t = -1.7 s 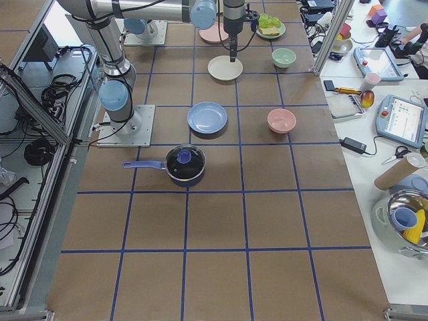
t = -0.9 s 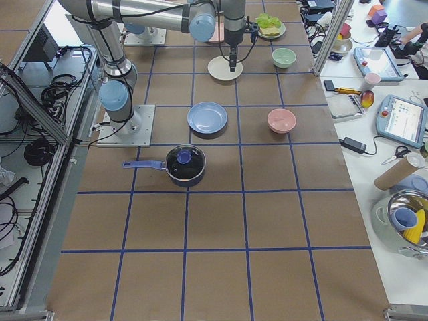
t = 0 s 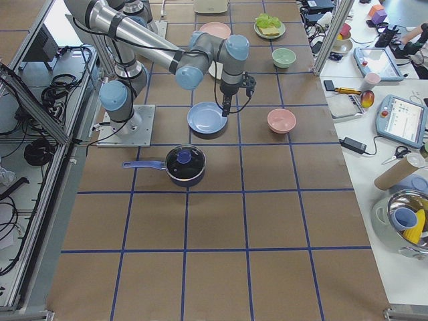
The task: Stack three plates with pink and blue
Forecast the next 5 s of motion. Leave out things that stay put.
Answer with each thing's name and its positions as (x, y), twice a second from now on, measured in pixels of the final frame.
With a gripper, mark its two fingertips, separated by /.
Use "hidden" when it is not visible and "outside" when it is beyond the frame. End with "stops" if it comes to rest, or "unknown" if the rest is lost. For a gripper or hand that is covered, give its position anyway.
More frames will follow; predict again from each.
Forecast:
blue plate: (207, 118) (207, 118) (207, 118) (207, 118) (207, 118) (207, 118) (211, 118) (217, 118) stops
robot's left gripper: outside outside outside/(229, 5) (232, 5)/(233, 14) (225, 15)/(225, 24) (218, 27)/(218, 33) (215, 30)/(217, 35) (214, 31)/(215, 36) (216, 33)/(217, 37) stops
robot's right gripper: (226, 100)/(225, 116) (224, 115)/(222, 131) (220, 123)/(218, 139) (216, 123)/(214, 138) (214, 125)/(212, 137) (213, 126)/(212, 136) (213, 129)/(212, 133) (212, 131)/(212, 131) (211, 129)/(211, 129) (213, 126)/(213, 126) (215, 122)/(215, 123)

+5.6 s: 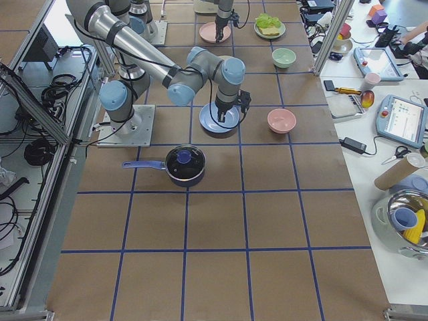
blue plate: (219, 118) (219, 118) (219, 118) (219, 118) (219, 118) (221, 117) (223, 117) (225, 116) stops
pink plate: (215, 32) (215, 32) (216, 32) (218, 32) (222, 36) (227, 43) (231, 49) (227, 54) (224, 59) stops
robot's left gripper: (216, 36)/(217, 40) (215, 38)/(216, 41) (215, 39)/(215, 40) (217, 38)/(217, 39) (223, 40)/(223, 40) (230, 46)/(230, 47) (236, 58)/(236, 59) (234, 63)/(234, 63) (231, 70)/(232, 70) stops
robot's right gripper: (220, 119)/(220, 119) (216, 123)/(216, 123) (216, 125)/(215, 133) (214, 126)/(213, 136) (214, 130)/(213, 135) (216, 132)/(215, 133) (221, 131)/(221, 131) (224, 130)/(224, 131) stops

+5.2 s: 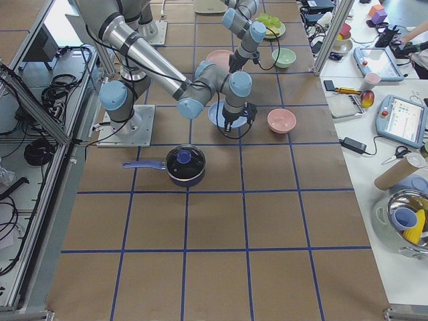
blue plate: (227, 114) (228, 114) (228, 113) (229, 112) (229, 103) (230, 87) (231, 71) (230, 66) stops
robot's left gripper: (230, 72)/(230, 73) (230, 72)/(230, 73) (230, 72)/(231, 73) (232, 65)/(236, 74) (241, 52)/(247, 63) (250, 32)/(255, 43) (255, 13)/(259, 24) outside/(259, 5) outside outside outside
robot's right gripper: (227, 128)/(227, 128) (227, 128)/(227, 128) (227, 127)/(227, 128) (227, 127)/(227, 127) (229, 119)/(229, 119) (229, 99)/(229, 99) (226, 81)/(225, 81) (222, 72)/(222, 72) (223, 73)/(223, 73) (239, 65)/(234, 75) (245, 47)/(243, 59)

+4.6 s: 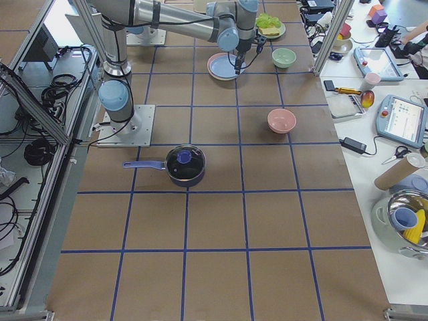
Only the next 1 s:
robot's right gripper: (241, 61)/(237, 73) (245, 46)/(244, 58) (242, 40)/(245, 54)

